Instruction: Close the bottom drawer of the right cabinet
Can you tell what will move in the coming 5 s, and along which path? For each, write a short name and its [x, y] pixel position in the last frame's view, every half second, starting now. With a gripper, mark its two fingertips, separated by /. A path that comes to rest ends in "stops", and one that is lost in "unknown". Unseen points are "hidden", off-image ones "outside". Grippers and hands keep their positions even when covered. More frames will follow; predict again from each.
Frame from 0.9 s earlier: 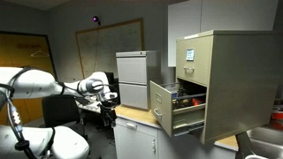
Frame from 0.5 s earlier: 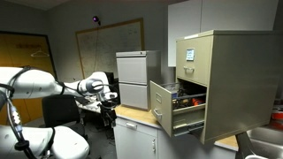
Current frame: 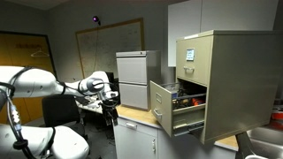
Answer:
beige metal file drawer: [176, 107] [176, 107] [176, 107] [179, 106] [184, 105] [188, 104] [190, 104] stops
gripper: [116, 125]/[109, 124] [131, 109]/[126, 111] [139, 97]/[138, 97] [154, 94]/[154, 94] [169, 93]/[168, 93] [180, 91]/[180, 91] [186, 92]/[186, 92] [189, 92]/[189, 92] stops

